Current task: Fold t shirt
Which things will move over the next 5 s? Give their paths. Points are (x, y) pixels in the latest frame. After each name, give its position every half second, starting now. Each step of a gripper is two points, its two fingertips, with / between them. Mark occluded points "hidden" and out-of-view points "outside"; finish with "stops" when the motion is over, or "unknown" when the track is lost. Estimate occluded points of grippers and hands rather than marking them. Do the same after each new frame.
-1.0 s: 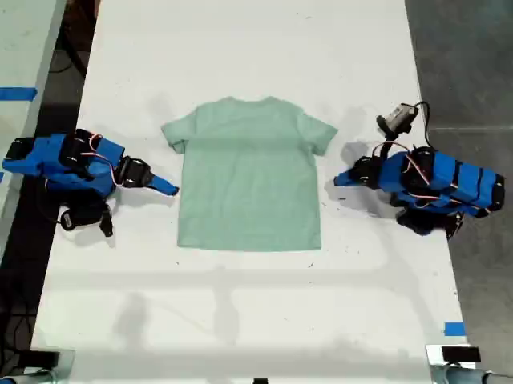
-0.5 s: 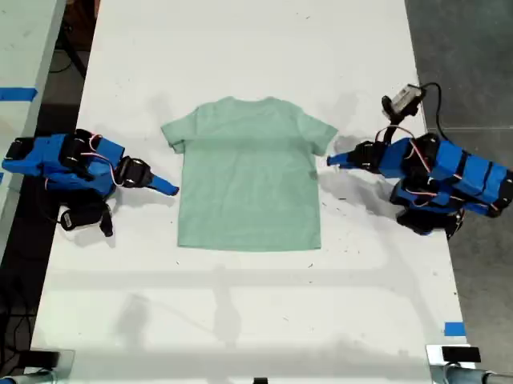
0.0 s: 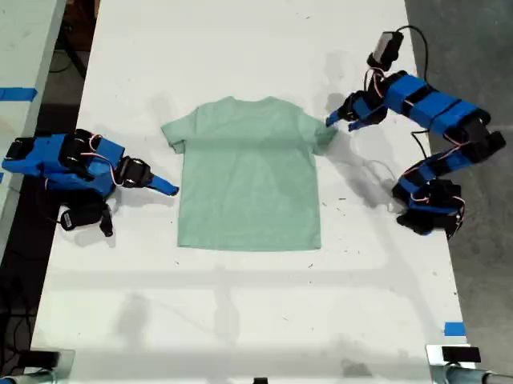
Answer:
mint green t-shirt: (249, 173) (249, 173) (260, 171) (254, 174) stops
robot's right gripper: (347, 122)/(362, 128) (341, 127)/(356, 132) (345, 126)/(346, 127) (275, 135)/(276, 135) (276, 135)/(289, 134) (331, 162)/(332, 162) (341, 189)/(342, 190) stops

